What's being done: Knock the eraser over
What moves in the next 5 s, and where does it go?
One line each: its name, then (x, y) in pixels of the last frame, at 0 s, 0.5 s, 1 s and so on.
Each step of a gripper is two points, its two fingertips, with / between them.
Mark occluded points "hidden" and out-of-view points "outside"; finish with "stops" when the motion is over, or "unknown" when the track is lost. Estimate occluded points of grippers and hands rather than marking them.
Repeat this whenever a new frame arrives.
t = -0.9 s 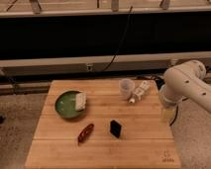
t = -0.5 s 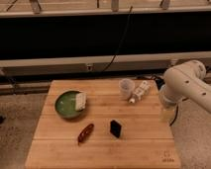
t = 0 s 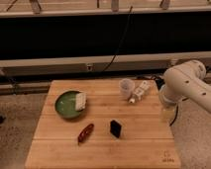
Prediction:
robot's right gripper: (163, 121)/(157, 97) (163, 121)/(157, 97) (158, 125)/(152, 101) (154, 127)/(149, 104) (151, 128)/(146, 105) (149, 129)/(144, 106) (146, 128)/(141, 106) (141, 128)/(137, 106) (135, 127)/(132, 107) (131, 128)/(127, 106) (123, 127)/(119, 107)

